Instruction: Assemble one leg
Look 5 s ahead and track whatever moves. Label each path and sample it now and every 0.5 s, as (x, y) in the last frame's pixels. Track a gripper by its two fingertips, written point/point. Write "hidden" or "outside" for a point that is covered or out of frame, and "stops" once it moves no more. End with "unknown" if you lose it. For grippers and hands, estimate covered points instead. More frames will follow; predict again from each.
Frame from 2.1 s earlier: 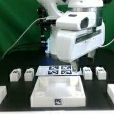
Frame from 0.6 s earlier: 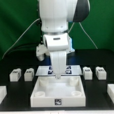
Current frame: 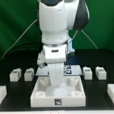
white square tabletop: (58, 91) (59, 92) (60, 93) (66, 94) (83, 97) (86, 98) (88, 100) stops
gripper: (57, 86)/(57, 76) (57, 81)/(57, 80) (57, 81)/(57, 80) (59, 82)/(59, 81) (80, 85)/(80, 84) (82, 88)/(82, 86) (82, 88)/(82, 86) (83, 92)/(81, 83) (83, 93)/(81, 82) (81, 89)/(82, 78) (91, 73)/(101, 66)

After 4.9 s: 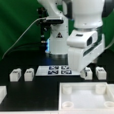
white table leg with tags: (101, 73) (101, 73) (101, 73) (101, 73) (101, 73) (101, 73) (101, 73) (103, 73) (103, 73) (103, 70) (103, 55)
gripper: (86, 75)/(95, 68) (97, 70)/(112, 66) (97, 71)/(113, 68) (96, 68)/(112, 66) (98, 69)/outside (97, 72)/(113, 70) (97, 74)/(113, 72) (101, 73)/(109, 72) (101, 73)/(108, 72) (101, 70)/(108, 69) (100, 54)/(108, 53)

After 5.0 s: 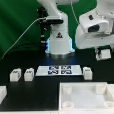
white table leg with tags: (103, 55) (103, 53) (103, 53) (109, 64) (112, 74) (111, 82) (111, 90) (111, 91) stops
gripper: (100, 54)/(108, 53) (98, 48)/(107, 47) (97, 46)/(107, 45) (102, 49)/(113, 48) (105, 73)/outside (103, 80)/outside (104, 83)/outside (104, 85)/outside (103, 85)/outside (96, 86)/outside (96, 86)/outside

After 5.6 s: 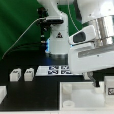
gripper: (100, 86)/outside (100, 89)/outside (104, 88)/outside (108, 88)/outside (110, 87)/outside (104, 83)/outside (104, 86)/outside (98, 91)/outside (104, 89)/outside (105, 89)/outside (108, 88)/(112, 92)

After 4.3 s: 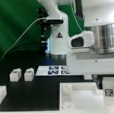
gripper: (103, 89)/outside (107, 88)/(113, 92) (105, 87)/outside (102, 83)/outside (99, 90)/outside (105, 90)/outside (107, 88)/outside (109, 88)/(113, 93) (101, 89)/outside (97, 90)/outside (104, 88)/outside

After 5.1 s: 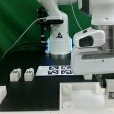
gripper: (104, 87)/outside (109, 85)/outside (111, 86)/outside (104, 86)/outside (101, 88)/outside (104, 89)/outside (109, 87)/outside (110, 87)/(113, 93) (106, 86)/outside (100, 88)/outside (97, 92)/outside

